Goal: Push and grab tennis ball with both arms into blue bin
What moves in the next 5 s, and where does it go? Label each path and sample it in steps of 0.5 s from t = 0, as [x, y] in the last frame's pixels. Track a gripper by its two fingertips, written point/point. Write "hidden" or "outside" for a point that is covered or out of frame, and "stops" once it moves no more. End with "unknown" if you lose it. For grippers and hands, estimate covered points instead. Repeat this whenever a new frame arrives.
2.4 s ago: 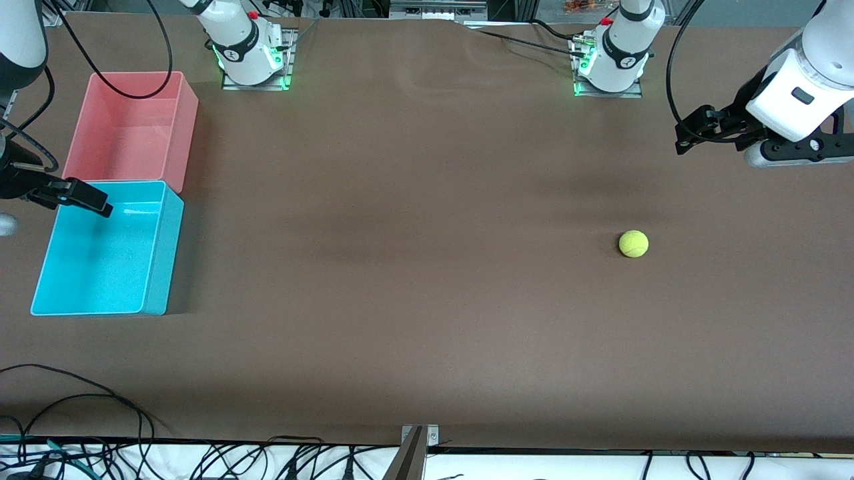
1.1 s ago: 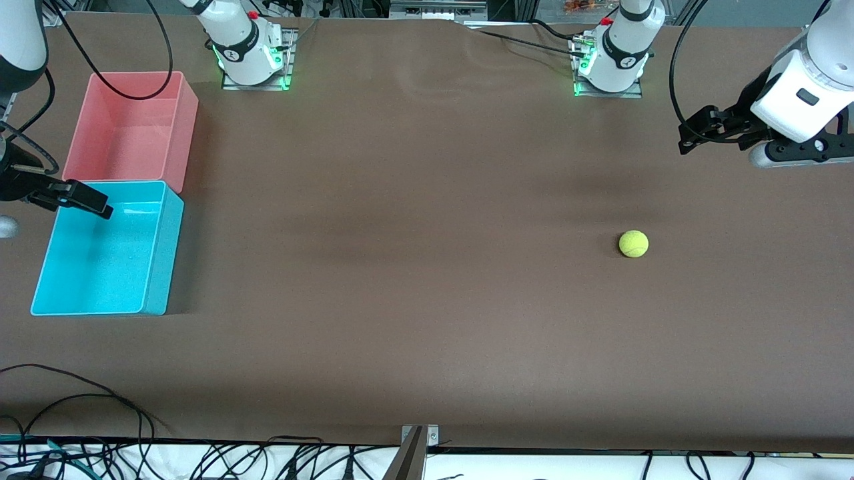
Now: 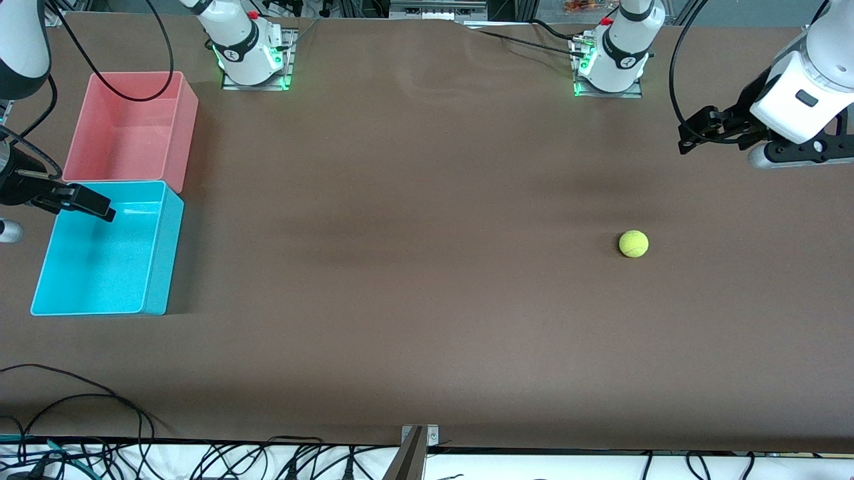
robot's left gripper: [684, 147]/[737, 143] [687, 149]/[740, 145] [681, 160]/[733, 154] [671, 177]/[721, 173] [674, 181]/[721, 177] [677, 205]/[700, 205] [663, 209]/[668, 210] [677, 218]/[677, 218] [683, 227]/[683, 227] [671, 235]/[672, 235] [664, 244]/[665, 244]

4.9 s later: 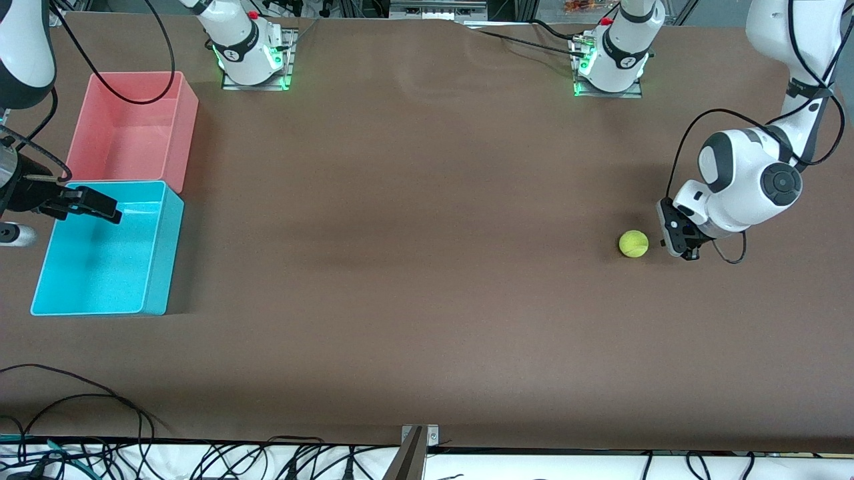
yellow tennis ball: [634, 244] [634, 244] [634, 244] [616, 245] [508, 255] [397, 262] [294, 266] [215, 267] [194, 266] [208, 265] [220, 264]
robot's left gripper: [665, 243]/[665, 243] [660, 246]/[660, 246] [657, 246]/[657, 246] [635, 248]/[635, 248] [576, 247]/[576, 247] [620, 245]/[627, 259] [645, 229]/[668, 262] [668, 226]/[696, 259] [706, 218]/[742, 251] [718, 175]/[760, 206] [736, 123]/[789, 150]
robot's right gripper: [68, 215]/[116, 218] [68, 215]/[117, 218] [69, 215]/[118, 218] [69, 215]/[118, 218] [70, 215]/[119, 218] [82, 216]/[131, 212] [95, 217]/[142, 210] [134, 218]/[176, 200] [168, 225]/[203, 199] [186, 242]/[212, 205] [201, 260]/[218, 221]

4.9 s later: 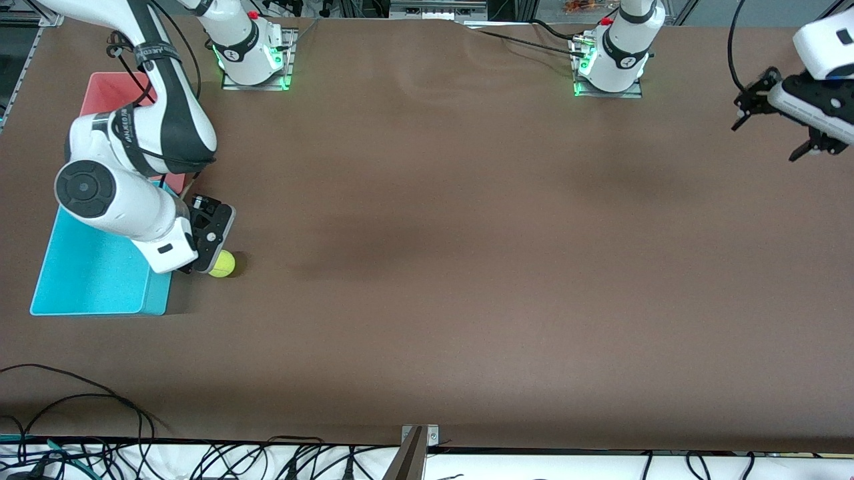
yellow tennis ball: [220, 264] [218, 265] [218, 264] [218, 264] [218, 264] [218, 264] [218, 264] [219, 264] [217, 263] [211, 261] [189, 251]
robot's left gripper: [737, 129]/[789, 157] [718, 107]/[775, 124] [728, 122]/[781, 135] [720, 123]/[773, 136] [708, 129]/[761, 144] [712, 134]/[766, 148] [713, 135]/[766, 144] [709, 132]/[763, 141] stops
robot's right gripper: [200, 259]/[217, 220] [212, 254]/[225, 217] [200, 260]/[209, 224] [209, 262]/[216, 227] [209, 270]/[216, 236] [209, 277]/[216, 244] [209, 279]/[216, 247] [210, 278]/[217, 247] [212, 275]/[217, 253] [206, 273]/[211, 250] [188, 264]/[194, 239]

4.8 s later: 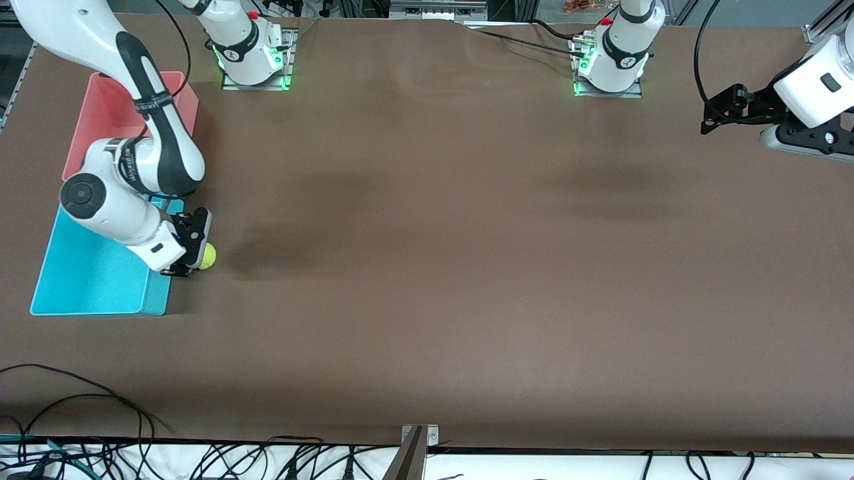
yellow tennis ball: [201, 255] [159, 242] [112, 232] [109, 233] [109, 231] [111, 228] stops
robot's right gripper: [195, 268]/[201, 244] [154, 253]/[161, 228] [102, 243]/[113, 218] [103, 244]/[114, 221] [103, 242]/[113, 220] [105, 237]/[115, 216] [100, 240]/[114, 211] [94, 240]/[108, 208] [75, 238]/[94, 207] [64, 246]/[93, 218] [64, 233]/[99, 212]

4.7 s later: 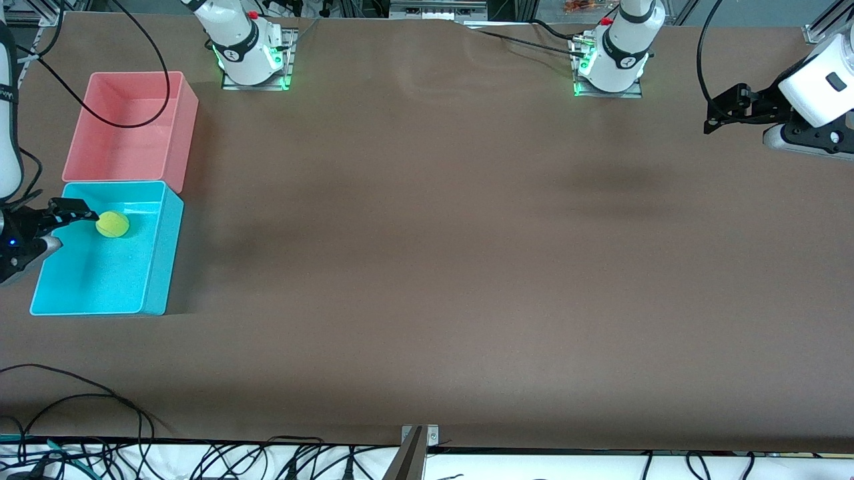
robot's right gripper: [63, 241]/[96, 217] [63, 229]/[98, 210] [82, 237]/[128, 229] [85, 232]/[129, 235] [58, 218]/[106, 227] [74, 181]/[121, 194] [93, 189]/[135, 203] [90, 187]/[132, 202] [65, 185]/[109, 197] [49, 185]/[98, 190] [51, 184]/[100, 191]

